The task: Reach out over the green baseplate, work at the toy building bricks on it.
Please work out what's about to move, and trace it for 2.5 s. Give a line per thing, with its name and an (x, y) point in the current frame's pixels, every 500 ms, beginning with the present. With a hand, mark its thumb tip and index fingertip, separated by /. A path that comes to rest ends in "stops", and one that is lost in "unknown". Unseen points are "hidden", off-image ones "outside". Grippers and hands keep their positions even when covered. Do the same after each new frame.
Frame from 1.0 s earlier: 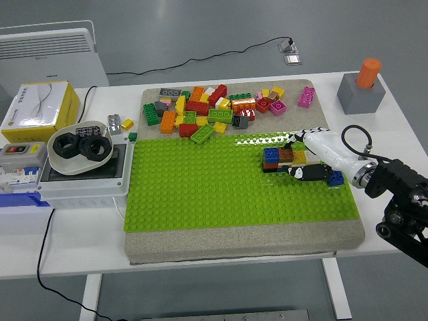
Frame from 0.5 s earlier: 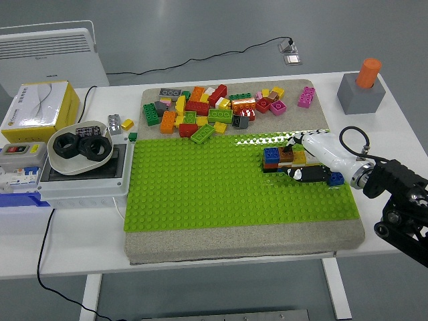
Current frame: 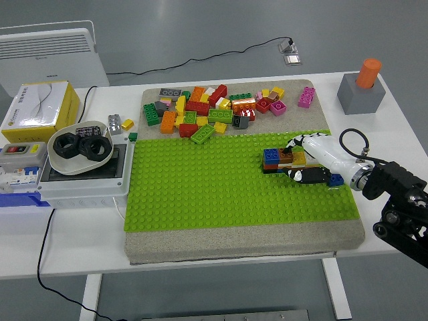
white and black robot hand: (282, 170)/(284, 152) (286, 167)/(287, 151) (298, 150)/(298, 135) (333, 164)/(335, 147) (339, 169)/(341, 153) (343, 169)/(344, 153)

